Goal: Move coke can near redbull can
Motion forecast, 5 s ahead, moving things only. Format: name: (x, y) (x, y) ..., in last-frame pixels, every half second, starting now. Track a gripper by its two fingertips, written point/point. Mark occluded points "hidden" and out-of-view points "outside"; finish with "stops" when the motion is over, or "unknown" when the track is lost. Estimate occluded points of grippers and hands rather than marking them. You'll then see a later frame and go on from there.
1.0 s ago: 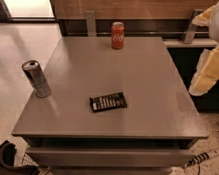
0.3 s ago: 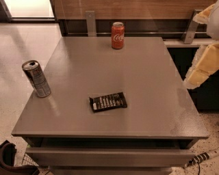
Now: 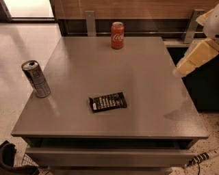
robot gripper: (175, 73)/(178, 67) (158, 59)/(164, 52) (143, 43)/(151, 36) (137, 34)/(144, 28) (133, 33)/(140, 27) (121, 31)/(127, 25) (110, 33)/(116, 27) (108, 34)/(113, 29) (107, 35)/(111, 30) stops

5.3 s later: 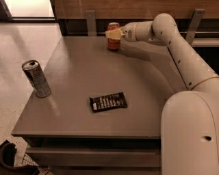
red coke can: (114, 36) (118, 33) (121, 33) (113, 42) (101, 51) (93, 56) (84, 62) (75, 68) (68, 72) (67, 75) (66, 76)
robot gripper: (106, 34)/(109, 30) (110, 32)/(113, 27) (113, 32)/(116, 27) (103, 42)/(107, 35) (91, 52)/(96, 43) (83, 57)/(88, 48) (73, 63)/(79, 54) (63, 70)/(69, 60) (56, 74)/(63, 64) (55, 76)/(62, 66) (54, 78)/(60, 67)

